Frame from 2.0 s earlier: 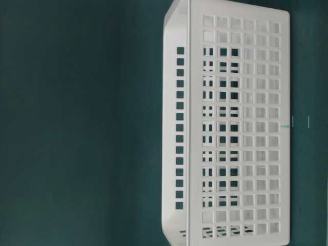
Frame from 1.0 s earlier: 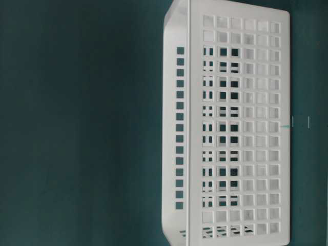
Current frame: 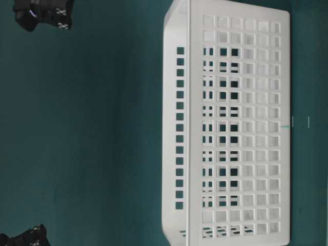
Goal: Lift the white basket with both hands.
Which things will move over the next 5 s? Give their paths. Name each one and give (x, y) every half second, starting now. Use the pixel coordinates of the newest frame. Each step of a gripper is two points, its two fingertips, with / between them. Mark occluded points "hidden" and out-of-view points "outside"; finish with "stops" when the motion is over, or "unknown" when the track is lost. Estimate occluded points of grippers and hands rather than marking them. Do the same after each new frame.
white plastic basket: (225, 125) (225, 125) (225, 125) (225, 125) (225, 125) (225, 123) (225, 123) (220, 124) (212, 124) (216, 125) (232, 128)
left gripper: outside (138, 245)/(127, 245) (146, 220)/(135, 245) (174, 213)/(163, 245) (202, 207)/(192, 245) (217, 212)/(209, 245) (223, 225)/(220, 240) (218, 230)/(217, 238) (210, 231)/(208, 238) (214, 234)/(213, 240) (230, 243)/(229, 244)
right gripper: outside (146, 4)/(137, 0) (160, 20)/(156, 0) (183, 30)/(183, 0) (206, 39)/(210, 0) (219, 36)/(223, 0) (224, 25)/(225, 9) (220, 22)/(220, 14) (212, 21)/(212, 14) (214, 15)/(214, 10) (230, 5)/(230, 3)

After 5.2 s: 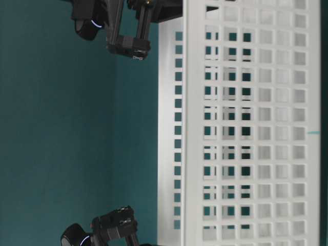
white plastic basket: (238, 129) (253, 131) (268, 132) (274, 133) (274, 134) (274, 135) (275, 136) (275, 136) (274, 132) stops
left gripper: (237, 245)/(235, 245) (252, 245)/(250, 245) (267, 245)/(265, 245) (272, 245)/(270, 245) (273, 245)/(271, 245) (269, 237)/(261, 245) (263, 226)/(249, 245) (246, 236)/(228, 245) outside outside outside
right gripper: (236, 2)/(236, 0) (250, 1)/(250, 0) (264, 0)/(264, 0) (270, 0)/(270, 0) (270, 0)/(270, 0) (269, 9)/(272, 0) (268, 21)/(274, 0) (267, 24)/(274, 0) (245, 25)/(254, 0) outside outside

